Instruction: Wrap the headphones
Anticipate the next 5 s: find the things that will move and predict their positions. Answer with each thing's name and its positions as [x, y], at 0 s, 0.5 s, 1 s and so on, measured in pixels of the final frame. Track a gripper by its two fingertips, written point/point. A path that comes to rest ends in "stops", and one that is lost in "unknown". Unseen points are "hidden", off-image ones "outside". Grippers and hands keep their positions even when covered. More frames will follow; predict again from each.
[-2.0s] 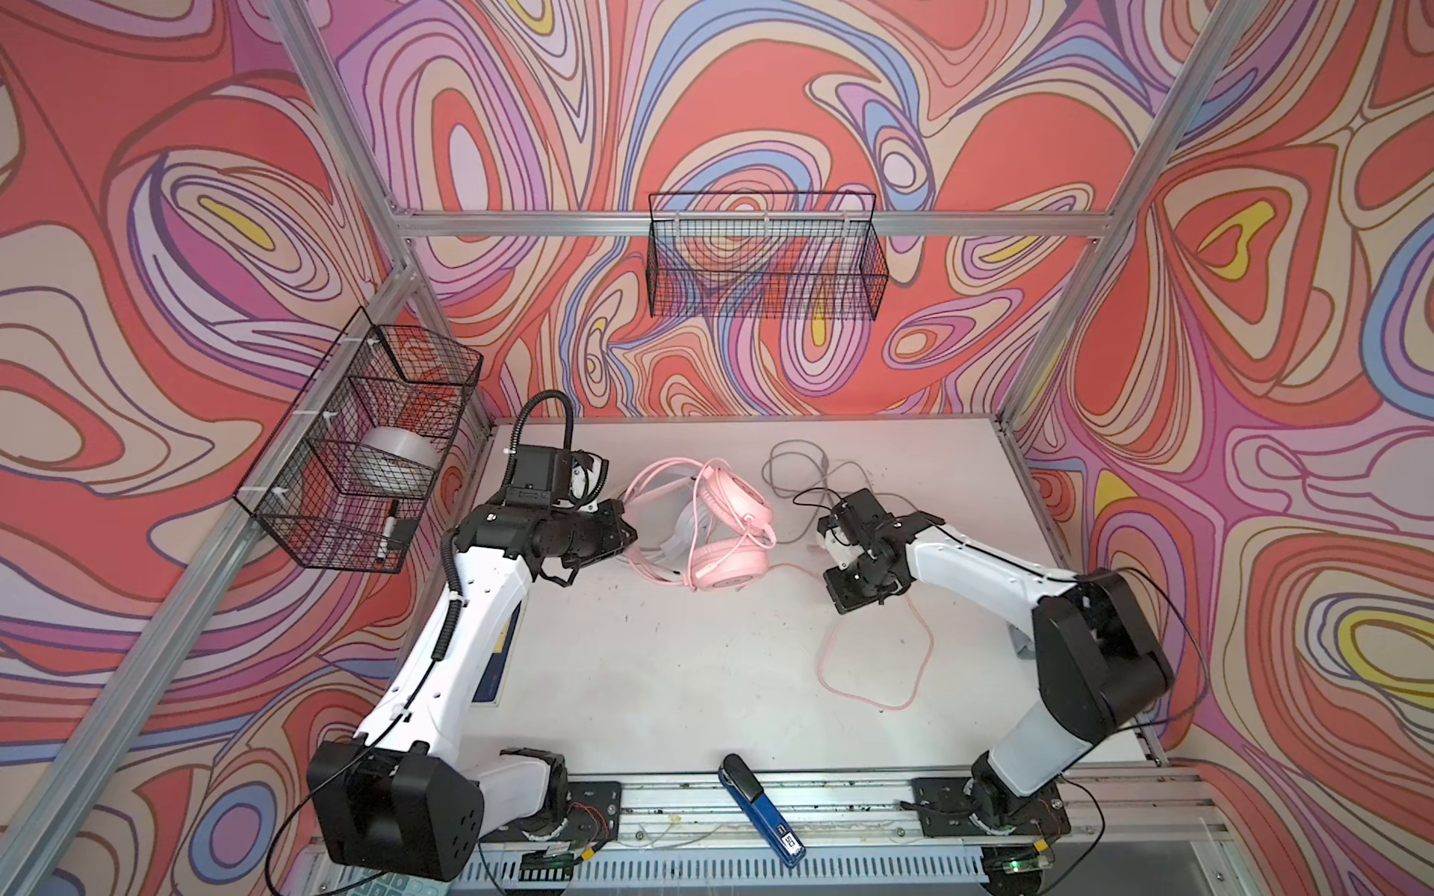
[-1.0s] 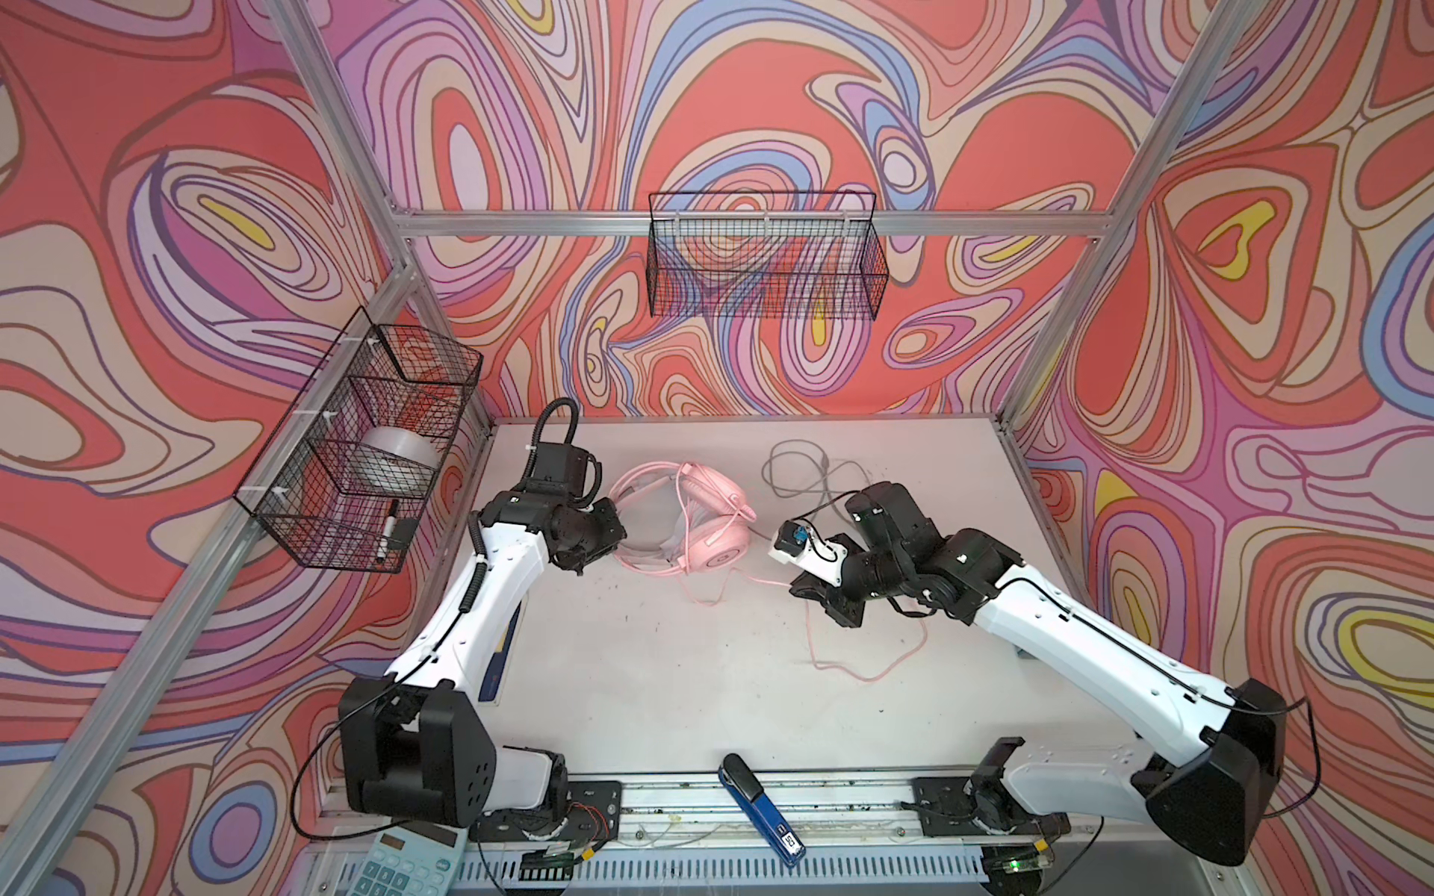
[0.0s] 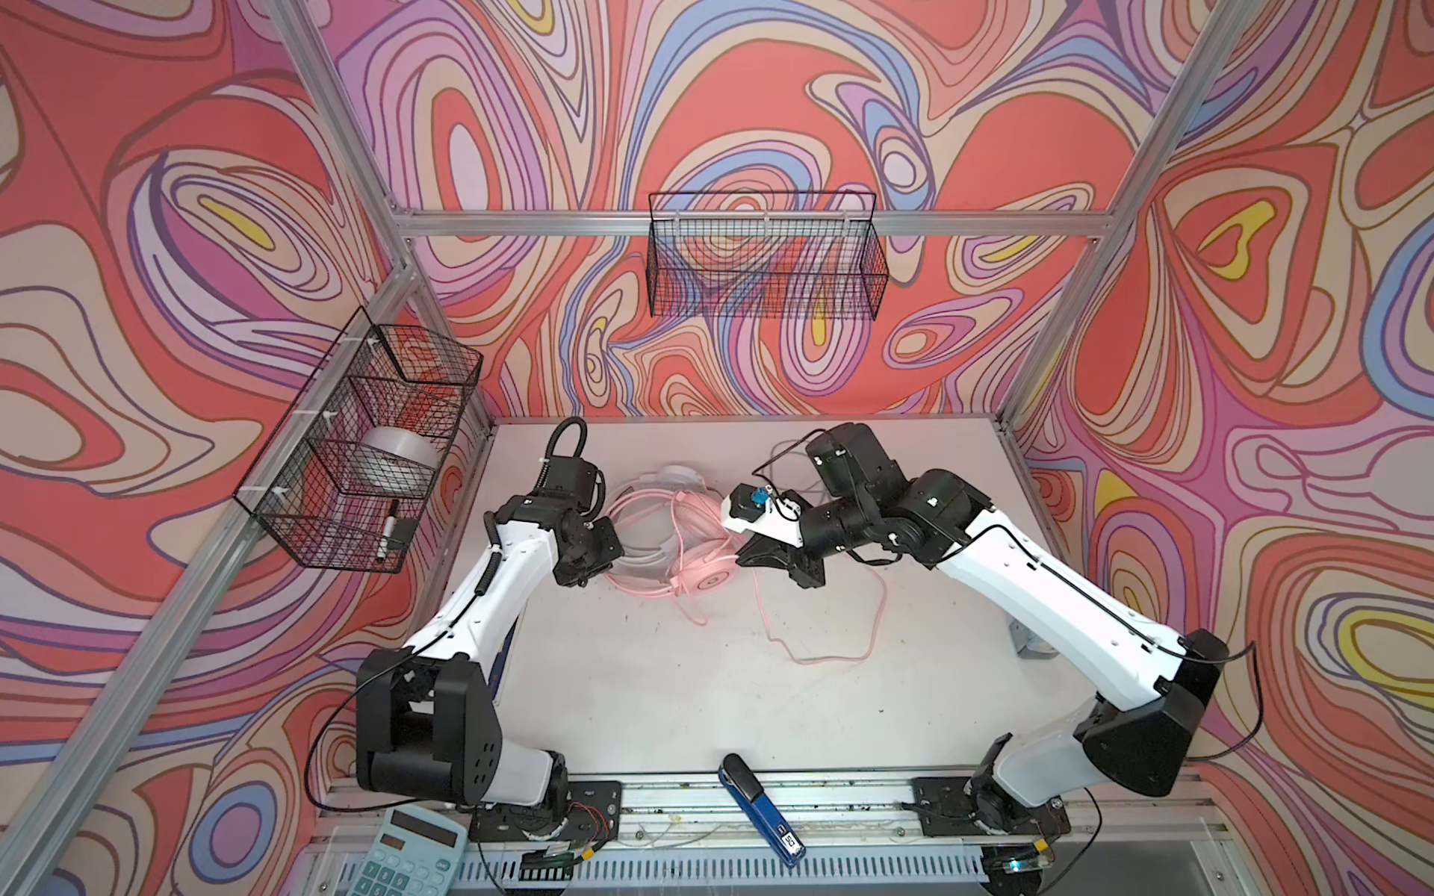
pink wired headphones: [677, 542] [682, 553] [685, 566] [695, 578] [701, 580] [707, 580] [712, 580] [714, 575] [711, 561] [704, 552] [696, 545]
robot's left gripper: [604, 564]/[607, 563] [608, 568]/[611, 567] [610, 576]/[613, 575] [624, 581]/[627, 581] [634, 581]/[637, 580] [637, 577]/[639, 576] [641, 580]/[644, 579] [647, 576]/[649, 576] [644, 568]/[646, 567] [640, 567]/[642, 566] [631, 563]/[633, 562]
robot's right gripper: [739, 562]/[739, 559] [729, 507]/[730, 505] [760, 473]/[761, 471] [770, 466]/[771, 465] [764, 456]/[765, 455] [770, 496]/[771, 495] [776, 524]/[790, 519] [790, 538]/[809, 533] [803, 589]/[824, 587] [798, 627]/[822, 616] [811, 616]/[834, 592]

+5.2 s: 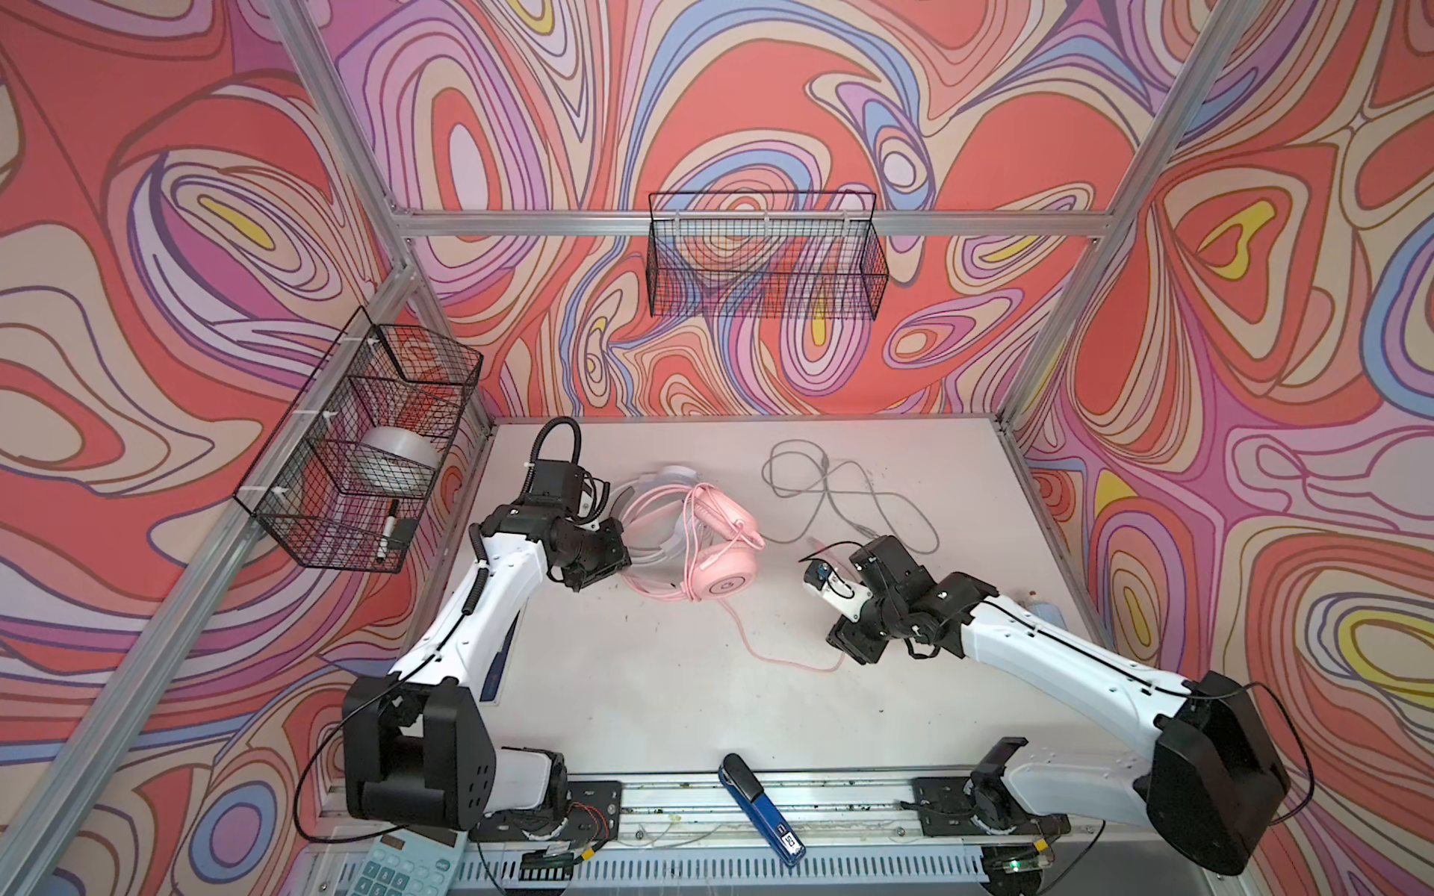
pink wired headphones: [692, 542] [692, 541] [692, 540] [692, 540] [693, 543] [695, 549] [698, 556] [700, 562] [703, 567] stops
robot's right gripper: [830, 641]/[847, 611] [839, 676]/[845, 645] [831, 682]/[834, 658] [830, 673]/[831, 668] [830, 674]/[830, 672] [816, 663]/[816, 661] [791, 632]/[791, 630] [769, 594]/[769, 592] [775, 527]/[776, 526] [769, 509]/[770, 507] [750, 509]/[751, 508]

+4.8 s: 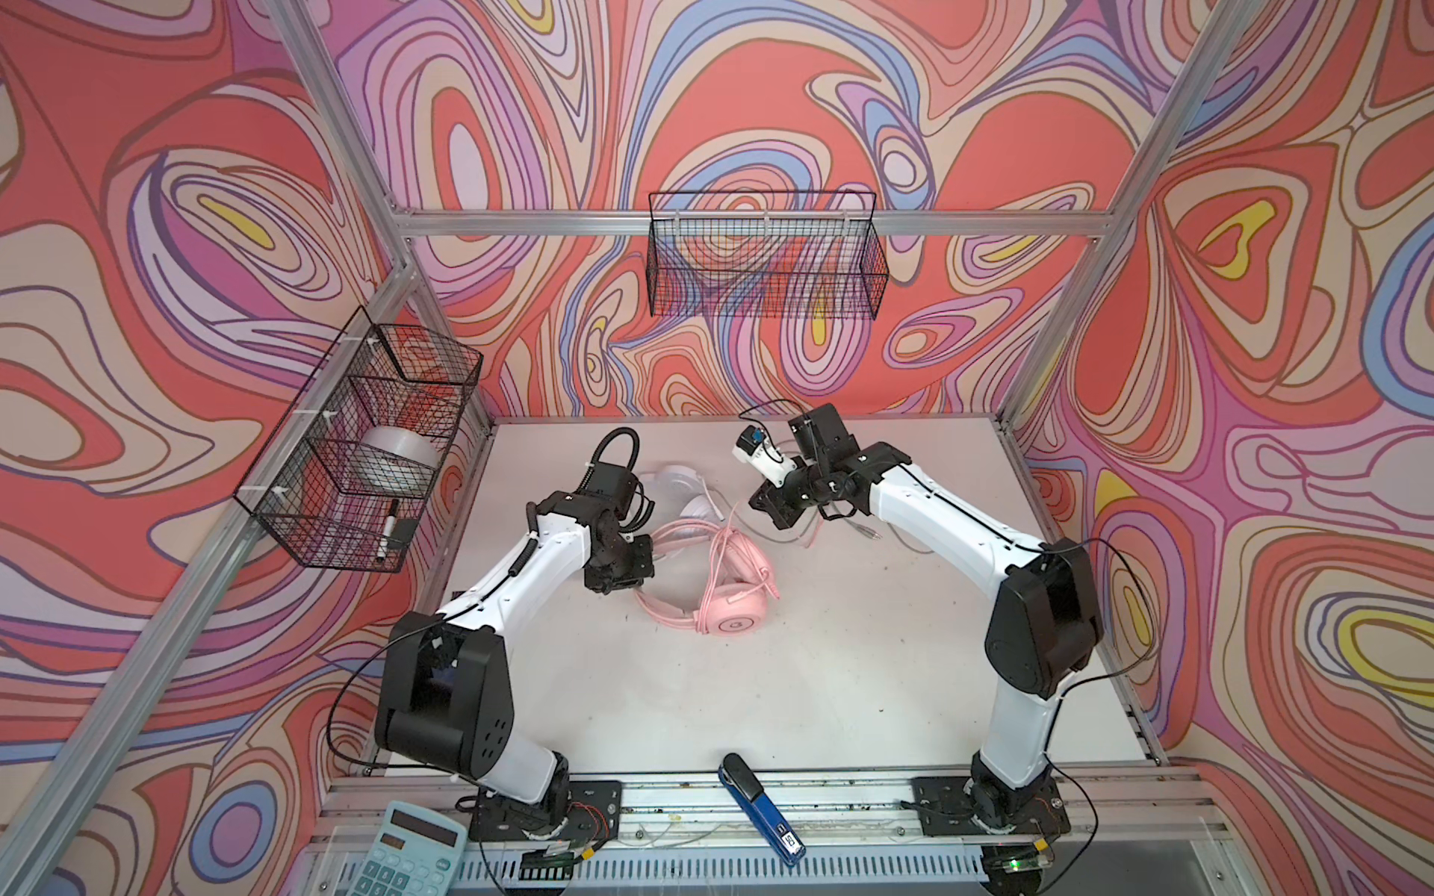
robot's left gripper: [640, 582]/[642, 582] [644, 581]/[647, 580] [649, 580]/[652, 580] [652, 580]/[655, 579] [658, 577]/[660, 577] [659, 577]/[661, 577] [665, 578]/[667, 578] stops
robot's right gripper: [753, 503]/[754, 502] [755, 514]/[756, 513] [773, 520]/[784, 514] [794, 517]/[804, 513] [812, 554]/[819, 551] [835, 539]/[836, 538] [818, 516]/[819, 516] [805, 526]/[806, 526] [799, 557]/[800, 557] [821, 596]/[822, 596] [818, 571]/[830, 573]

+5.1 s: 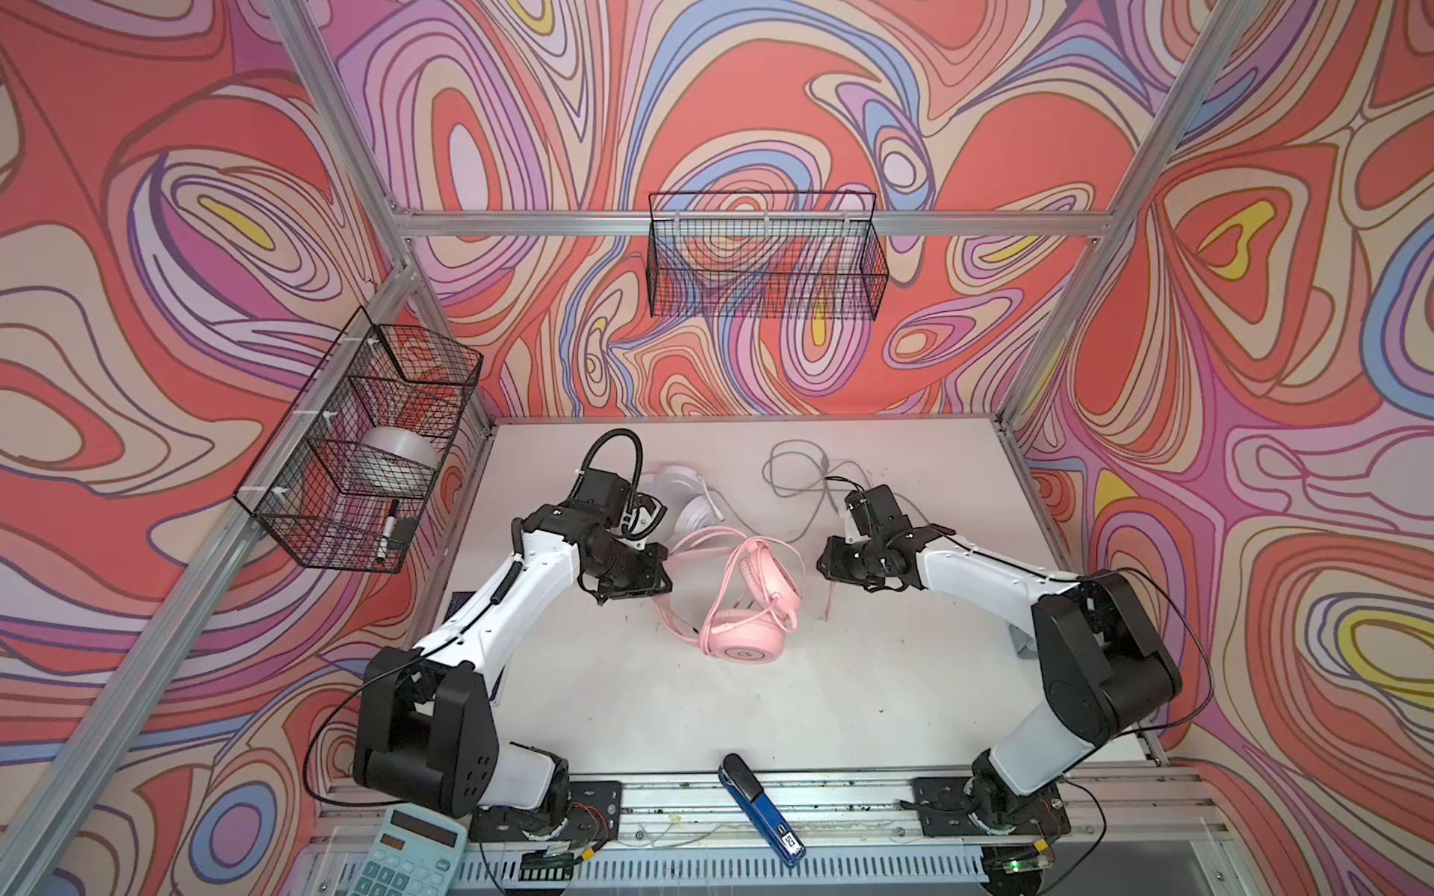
pink wired headphones: [730, 594] [730, 598] [730, 598] [739, 585] [741, 555] [730, 529] [710, 508] [702, 519] [700, 531] [703, 541] [705, 549]
robot's left gripper: [669, 588]/[671, 588] [669, 592]/[671, 592] [669, 593]/[671, 593] [682, 589]/[684, 589] [694, 574]/[696, 572] [677, 561]/[678, 559] [662, 554]/[664, 552] [645, 572]/[647, 569] stops
robot's right gripper: [818, 565]/[834, 568] [826, 571]/[846, 576] [829, 569]/[840, 572] [854, 574]/[858, 575] [864, 559]/[868, 561] [844, 555]/[849, 556] [817, 551]/[821, 551] [770, 566]/[774, 564] [718, 566]/[721, 562] [688, 557]/[691, 553] [685, 547]/[688, 544]

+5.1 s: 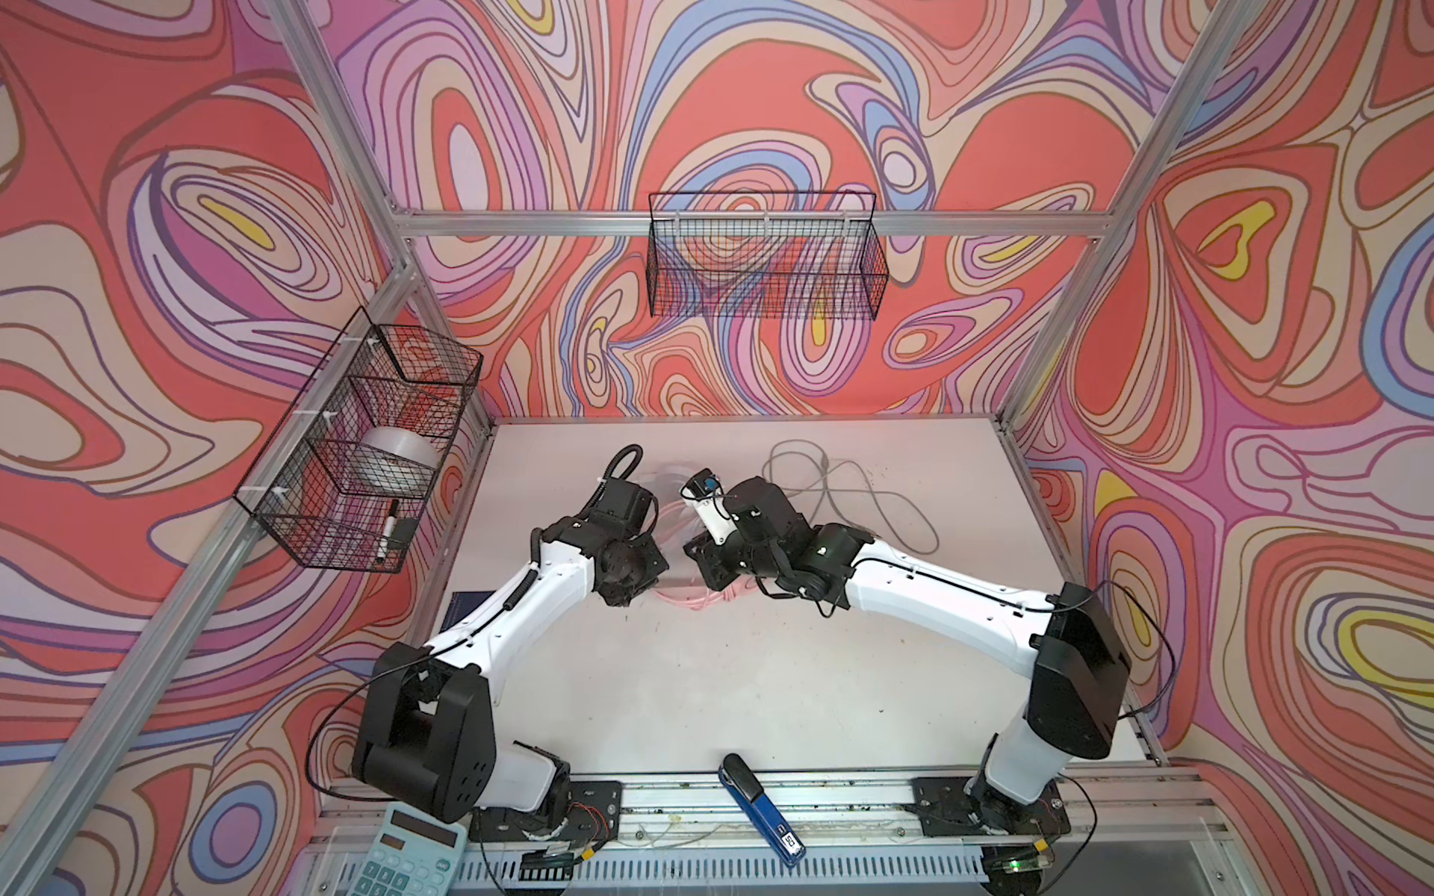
robot's right gripper: [687, 547]/[691, 545] [686, 557]/[694, 551] [684, 558]/[699, 548] [706, 553]/[721, 540] [777, 605]/[795, 587] [802, 663]/[822, 653] [788, 671]/[807, 664] [787, 666]/[799, 662] [792, 664]/[799, 660] [775, 669]/[781, 663] [768, 657]/[773, 649]

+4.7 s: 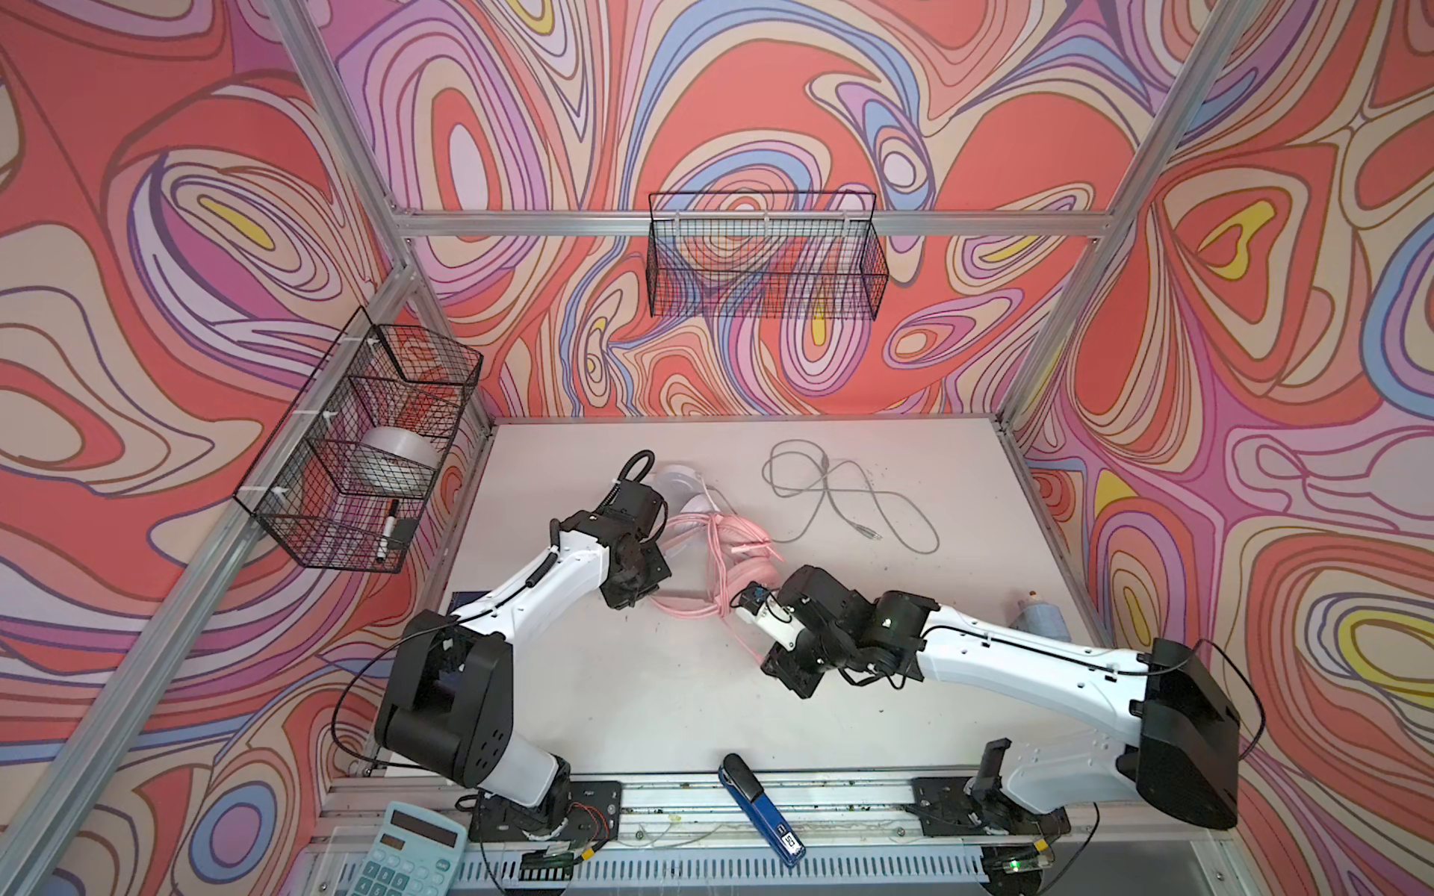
robot's right gripper: [765, 668]/[770, 661] [768, 652]/[771, 643] [749, 624]/[752, 615] [717, 585]/[721, 576] [697, 575]/[701, 568] [701, 575]/[709, 564] [700, 569]/[713, 554] [700, 566]/[715, 550] [699, 568]/[716, 550] [697, 567]/[717, 548] [706, 551]/[723, 535]

